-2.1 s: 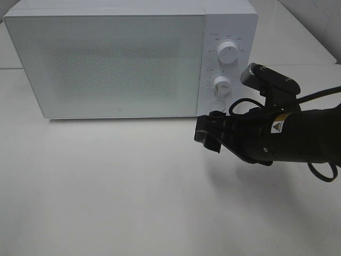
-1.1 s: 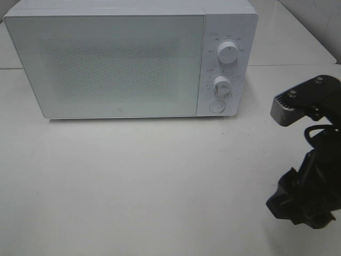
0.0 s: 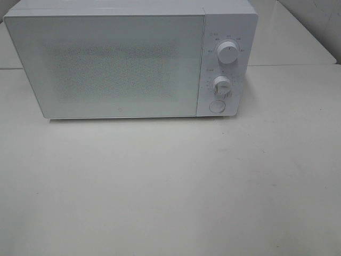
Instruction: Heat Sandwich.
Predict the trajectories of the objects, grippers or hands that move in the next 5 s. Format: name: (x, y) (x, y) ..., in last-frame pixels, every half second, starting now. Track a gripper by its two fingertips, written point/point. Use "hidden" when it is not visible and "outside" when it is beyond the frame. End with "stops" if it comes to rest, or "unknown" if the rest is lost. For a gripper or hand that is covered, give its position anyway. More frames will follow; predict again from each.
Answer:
black robot gripper: outside outside outside outside outside outside (328, 67)/(330, 54) (310, 69)/(306, 47) (298, 90)/(300, 67) (269, 114)/(275, 91) (241, 135)/(248, 111)

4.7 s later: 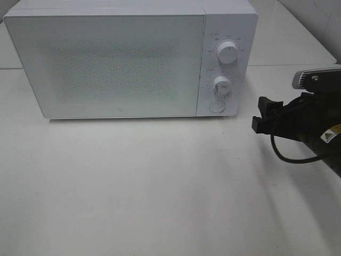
black robot gripper: (254, 125)/(261, 102) (234, 139)/(241, 115) (233, 132)/(241, 118) (247, 109)/(254, 129) (255, 113)/(258, 128) (253, 121)/(255, 127) (241, 118)/(243, 123) (226, 112)/(227, 117) (218, 108)/(219, 112) (218, 105)/(219, 109) (215, 105)/(216, 109)

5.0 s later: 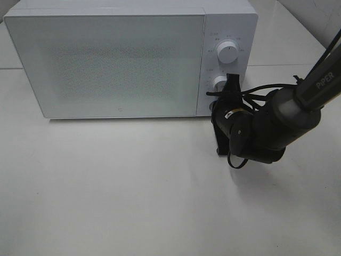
white microwave door: (110, 67) (102, 89) (83, 106) (64, 122) (58, 128) stops
black robot gripper: (215, 105)/(216, 109) (214, 104)/(215, 108) (214, 104)/(215, 108) (214, 104)/(215, 107) (214, 104)/(215, 108) (215, 104)/(216, 108) (215, 105)/(217, 109) (210, 118)/(212, 121) (218, 140)/(221, 137) (232, 153)/(233, 149) (246, 166)/(245, 162)

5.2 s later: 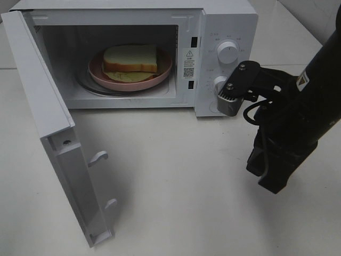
black robot gripper: (251, 171)/(249, 166) (256, 144)/(253, 138) (258, 141)/(257, 137) (244, 145)/(243, 141) (207, 128)/(207, 125) (180, 112)/(180, 108) (157, 106)/(157, 99) (138, 100)/(138, 89) (133, 95)/(133, 83) (133, 91)/(133, 85) (134, 90)/(134, 85)

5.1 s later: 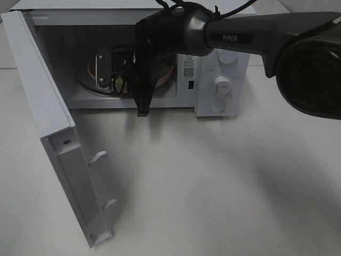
pink plate: (131, 71) (130, 75) (129, 81) (128, 82) (128, 81) (141, 86) (164, 94) (192, 102) (243, 104) (290, 100) (314, 99)
sandwich: (131, 64) (130, 69) (129, 76) (127, 77) (127, 76) (138, 80) (161, 87) (189, 94) (239, 97) (287, 92) hidden
black robot gripper: (134, 90)/(134, 85) (137, 94)/(137, 89) (143, 98)/(143, 93) (148, 98)/(148, 93) (155, 98)/(155, 92) (172, 104)/(172, 97) (200, 114)/(201, 107) (233, 125)/(234, 117) (288, 129)/(289, 121) (326, 124)/(327, 116) (335, 122)/(336, 114)

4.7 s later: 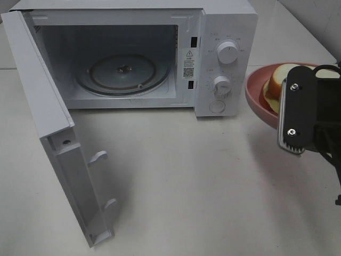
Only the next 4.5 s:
pink plate: (306, 98) (319, 100) (331, 101) (340, 112) (340, 127) hidden hidden hidden (340, 157) (340, 159)
black robot gripper: (337, 122)/(338, 114) (334, 122)/(335, 115) (332, 122)/(333, 115) (329, 128)/(330, 121) (330, 136)/(332, 129) (337, 131)/(338, 124) (340, 127)/(340, 121) (337, 149)/(338, 143) (329, 164)/(332, 159) (325, 166)/(334, 157)

